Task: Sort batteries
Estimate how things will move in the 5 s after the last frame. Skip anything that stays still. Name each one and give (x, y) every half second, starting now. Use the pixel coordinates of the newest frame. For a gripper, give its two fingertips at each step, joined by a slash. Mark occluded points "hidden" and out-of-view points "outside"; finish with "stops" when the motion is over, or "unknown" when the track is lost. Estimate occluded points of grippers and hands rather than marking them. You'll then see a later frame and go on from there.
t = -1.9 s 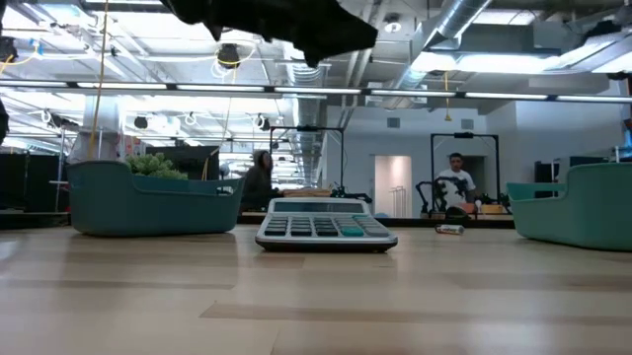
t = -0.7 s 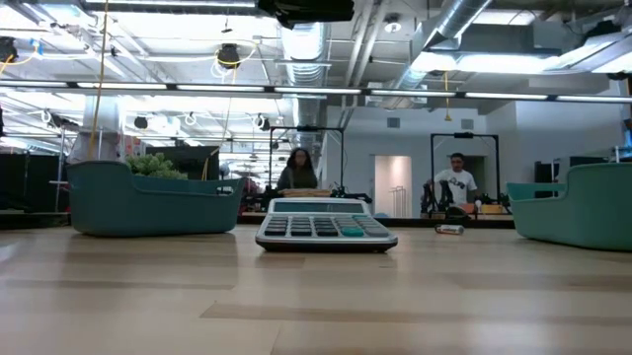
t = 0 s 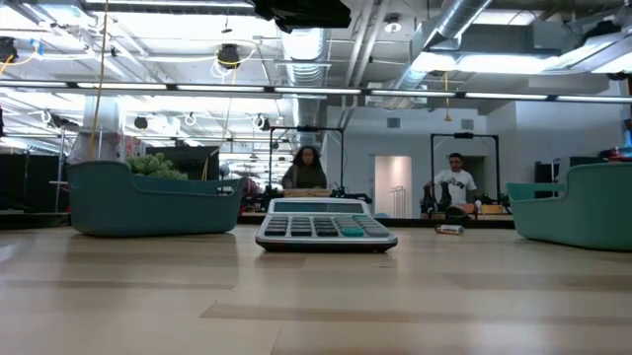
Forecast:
robot's left gripper: (347, 18)/(346, 12) (346, 22)/(344, 16) (345, 22)/(344, 17) (345, 22)/(344, 17) (345, 26)/(343, 21) (343, 37)/(342, 33) (345, 45)/(343, 40) (348, 37)/(347, 31) stops
robot's right gripper: outside outside outside outside (549, 42)/(550, 44) (576, 123)/(586, 118) (597, 122)/(608, 118) outside outside outside outside

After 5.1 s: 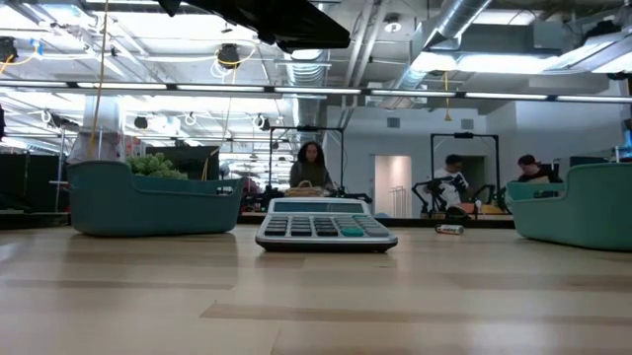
silver battery: hidden hidden hidden hidden hidden hidden hidden (512, 156) (324, 103) (223, 106) hidden
robot's left gripper: (347, 39)/(346, 34) (347, 40)/(345, 35) (347, 40)/(345, 35) (347, 40)/(345, 35) (347, 40)/(345, 35) (347, 40)/(345, 35) (346, 40)/(345, 36) (321, 18)/(319, 11) (245, 0)/outside outside (199, 11)/(196, 5)
robot's right gripper: outside outside outside outside outside outside outside (546, 145)/(545, 144) (294, 84)/(295, 84) (212, 65)/(213, 66) (173, 116)/(181, 121)

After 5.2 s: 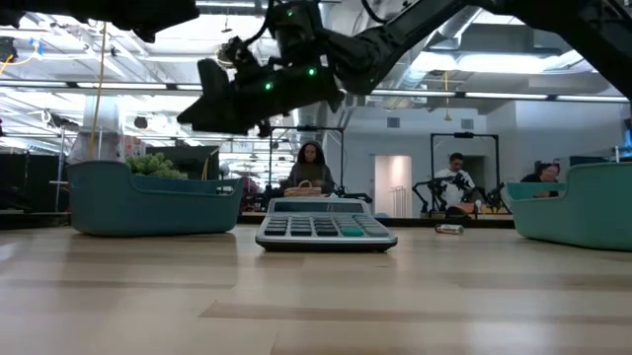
robot's left gripper: (200, 11)/(196, 5) (200, 13)/(196, 7) (215, 19)/(212, 12) (244, 18)/(245, 12) (265, 36)/(269, 32) (283, 54)/(286, 52) stops
robot's right gripper: (179, 118)/(194, 126) (265, 82)/(270, 86) (449, 73)/(441, 93) outside outside outside outside outside outside outside outside

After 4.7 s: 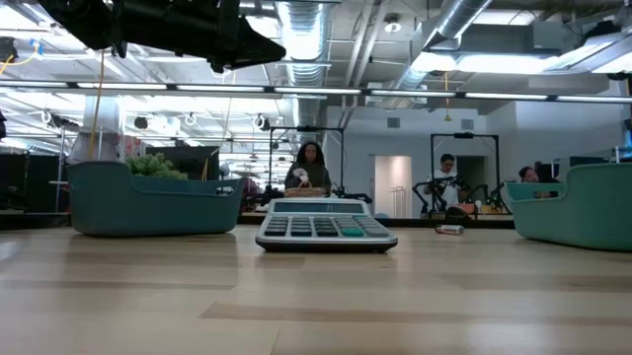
silver battery: hidden hidden hidden (395, 26) (236, 60) (193, 126) hidden hidden hidden hidden hidden
robot's left gripper: (283, 55)/(286, 52) (283, 55)/(286, 52) (283, 55)/(286, 51) (272, 26)/(274, 21) outside (199, 19)/(198, 14) (201, 34)/(202, 31) (231, 82)/(236, 80) (278, 155)/(284, 156) (282, 198)/(289, 196) (276, 216)/(283, 216)
robot's right gripper: outside outside outside (480, 22)/(480, 23) (235, 59)/(235, 59) (181, 124)/(183, 124) (196, 92)/(213, 98) (323, 68)/(332, 74) (409, 37)/(417, 43) (441, 39)/(448, 44) (443, 47)/(451, 50)

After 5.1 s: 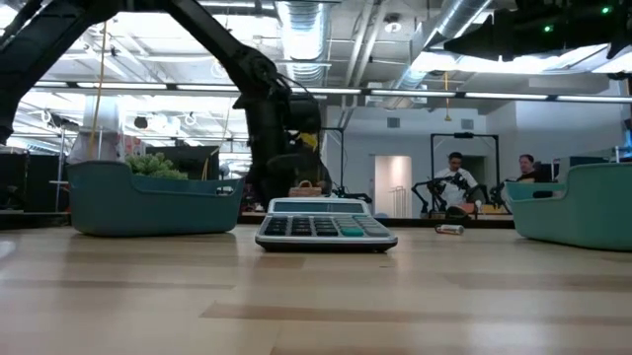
robot's left gripper: (273, 221)/(279, 221) (268, 235)/(274, 235) (269, 240)/(271, 240) (306, 210)/(306, 210) (397, 125)/(399, 123) (494, 130)/(496, 128) (541, 165)/(546, 162) (527, 130)/(542, 114) (430, 104)/(432, 102) (318, 75)/(319, 74) (273, 76)/(273, 76)
robot's right gripper: (443, 47)/(451, 50) (443, 46)/(451, 49) (443, 45)/(451, 48) (443, 46)/(452, 49) outside/(460, 3) outside outside outside outside (427, 98)/(438, 102) (434, 178)/(445, 181)

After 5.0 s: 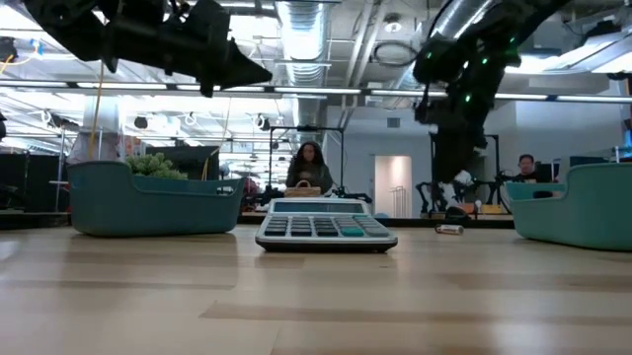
silver battery: (449, 229) (449, 229) (449, 229) (435, 215) (362, 154) (291, 129) hidden hidden hidden hidden hidden
robot's left gripper: (273, 76)/(273, 76) (271, 82)/(271, 82) (270, 87)/(270, 86) (270, 89)/(270, 89) (272, 82)/(272, 81) (238, 52)/(238, 51) (220, 48)/(220, 48) (218, 55)/(219, 55) (216, 70)/(216, 70) (190, 79)/(190, 79) (183, 92)/(183, 92)
robot's right gripper: (434, 178)/(445, 181) (441, 229)/(452, 227) (441, 238)/(448, 237) (440, 233)/(441, 233) (357, 144)/(357, 144) (274, 121)/(274, 121) (183, 132)/(187, 136) (194, 116)/(203, 125) (291, 94)/(292, 94) (385, 81)/(385, 81) (447, 94)/(447, 94)

